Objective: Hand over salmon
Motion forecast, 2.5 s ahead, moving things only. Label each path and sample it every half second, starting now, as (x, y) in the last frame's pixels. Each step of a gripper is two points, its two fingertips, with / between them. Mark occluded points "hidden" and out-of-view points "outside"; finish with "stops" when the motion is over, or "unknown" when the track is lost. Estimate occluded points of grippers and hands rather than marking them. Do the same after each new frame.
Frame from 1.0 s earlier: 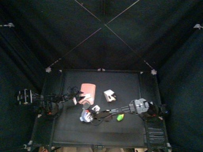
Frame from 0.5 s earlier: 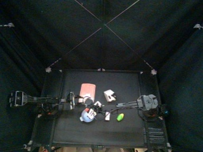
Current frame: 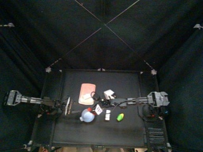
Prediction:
red-orange salmon piece: (92, 111) (92, 108) (92, 107) stops
robot's left gripper: (81, 106)/(79, 113) (84, 106)/(84, 110) (86, 105)/(87, 106) (86, 105)/(89, 105) (89, 106)/(91, 105) (89, 106)/(92, 105)
robot's right gripper: (90, 111)/(92, 108) (92, 107)/(94, 105) (92, 106)/(94, 104) stops

